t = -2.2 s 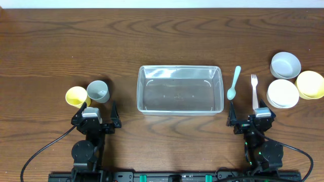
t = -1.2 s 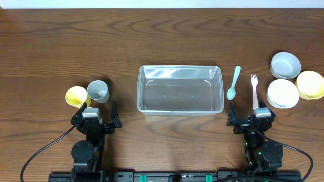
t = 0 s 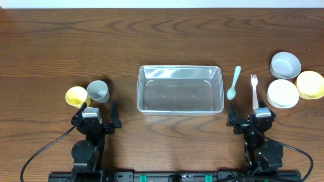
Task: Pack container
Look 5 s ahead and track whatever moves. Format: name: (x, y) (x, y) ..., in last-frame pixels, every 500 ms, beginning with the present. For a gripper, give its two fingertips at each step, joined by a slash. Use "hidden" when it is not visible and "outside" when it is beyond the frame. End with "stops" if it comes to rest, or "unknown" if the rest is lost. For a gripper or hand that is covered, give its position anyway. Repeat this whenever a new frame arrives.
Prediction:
robot's left gripper: (87, 104)/(113, 102) (87, 104)/(113, 102) (90, 105)/(115, 104) (84, 110)/(110, 104) (79, 103)/(108, 96) (86, 93)/(114, 87) (97, 93)/(121, 88) (105, 95)/(118, 93) (111, 94)/(111, 94) (111, 90)/(111, 90) (160, 78)/(160, 78)
robot's right gripper: (231, 102)/(259, 100) (230, 103)/(258, 100) (223, 105)/(249, 101) (219, 109)/(243, 105) (225, 102)/(251, 101) (227, 101)/(254, 100) (228, 102)/(255, 102) (229, 105)/(255, 104) stops

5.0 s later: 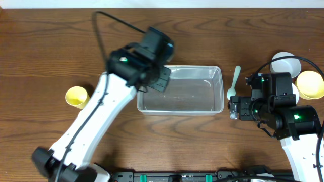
robot's left gripper: (160, 78)/(160, 78) (161, 84)/(162, 84) (154, 80)/(160, 82) (149, 82)/(161, 86) (104, 82)/(122, 82) (83, 111)/(102, 104) (93, 121)/(109, 113) (100, 121)/(107, 118) (101, 116)/(102, 116) (102, 115)/(102, 115) (132, 92)/(133, 92)

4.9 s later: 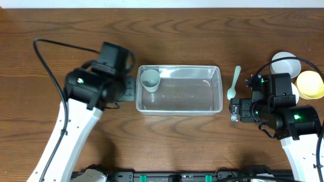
yellow cup: hidden (78, 98) (78, 98) (78, 98) (78, 98) (78, 98) (78, 98) (78, 98) (79, 98) (81, 100) (85, 102)
robot's left gripper: (124, 90)/(125, 90) (154, 96)/(154, 96) (157, 100)/(158, 100) (158, 102)/(158, 102) (152, 102)/(159, 104) (147, 95)/(160, 99) (82, 73)/(103, 68) (75, 88)/(92, 80) (85, 102)/(99, 95) (91, 100)/(93, 99) (92, 100)/(92, 100)

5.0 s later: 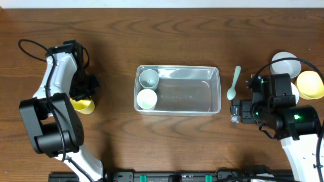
yellow cup: (83, 103) (115, 91) (147, 78) (164, 76) (166, 79) stops
robot's left gripper: (92, 100)/(92, 100) (117, 77)/(117, 77) (168, 68)/(169, 68) (172, 77)/(172, 77) (174, 82)/(174, 82) (170, 81)/(179, 85) (166, 81)/(177, 85) (130, 62)/(146, 65) (99, 93)/(116, 92) (98, 110)/(117, 106) (89, 109)/(109, 102)
robot's right gripper: (231, 108)/(259, 108) (231, 108)/(259, 108) (231, 108)/(259, 108) (231, 108)/(259, 108) (231, 108)/(259, 108) (231, 108)/(259, 108) (231, 108)/(259, 108) (229, 110)/(257, 110) (275, 75)/(310, 86) (293, 79)/(322, 92) (262, 90)/(287, 97)

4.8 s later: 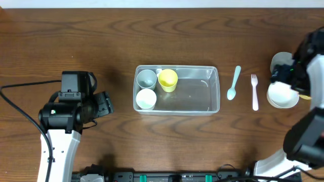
white bowl: (282, 94) (282, 94) (282, 94) (283, 101) (277, 86) (273, 74) hidden (200, 82) (199, 86) stops
robot's right gripper: (272, 84)/(299, 93) (258, 96)/(280, 102) (264, 96)/(273, 99) (268, 97)/(268, 98) (265, 95)/(265, 95) (226, 65)/(226, 65) (190, 83)/(190, 83) (189, 90)/(189, 90) (192, 90)/(196, 88) (193, 90)/(196, 88) (236, 35)/(259, 35)

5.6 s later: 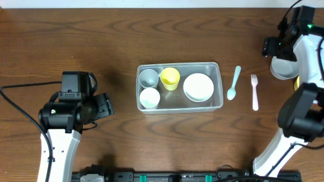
grey bowl: (285, 66) (285, 67) (285, 68) (285, 68) (271, 56) (223, 59) (199, 87) stops
robot's right gripper: (264, 52)/(284, 55) (264, 63)/(278, 65) (270, 65)/(273, 65) (271, 66)/(271, 66) (260, 45)/(260, 45) (205, 65)/(205, 65) (196, 86)/(196, 86) (193, 89)/(199, 85) (186, 89)/(203, 79) (275, 36)/(304, 45) (303, 65)/outside

